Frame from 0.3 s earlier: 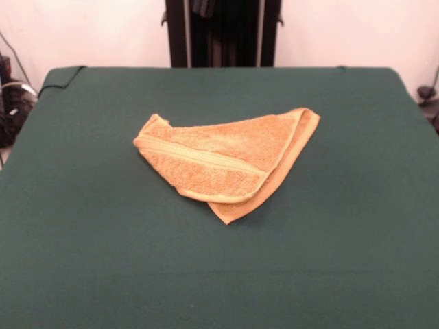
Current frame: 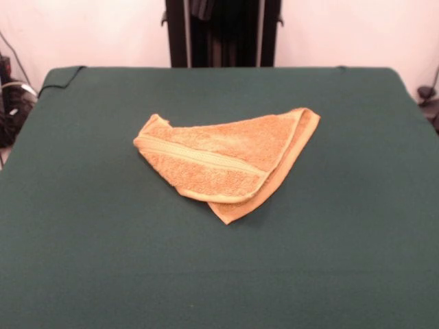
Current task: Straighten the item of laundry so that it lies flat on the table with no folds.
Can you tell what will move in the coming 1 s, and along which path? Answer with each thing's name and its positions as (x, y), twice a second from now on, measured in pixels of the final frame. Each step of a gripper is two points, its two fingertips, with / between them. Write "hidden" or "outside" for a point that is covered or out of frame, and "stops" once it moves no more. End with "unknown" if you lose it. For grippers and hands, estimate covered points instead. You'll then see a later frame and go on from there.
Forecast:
gripper: (200, 22)/(200, 22) (178, 47)/(178, 47) (153, 76)/(153, 76)

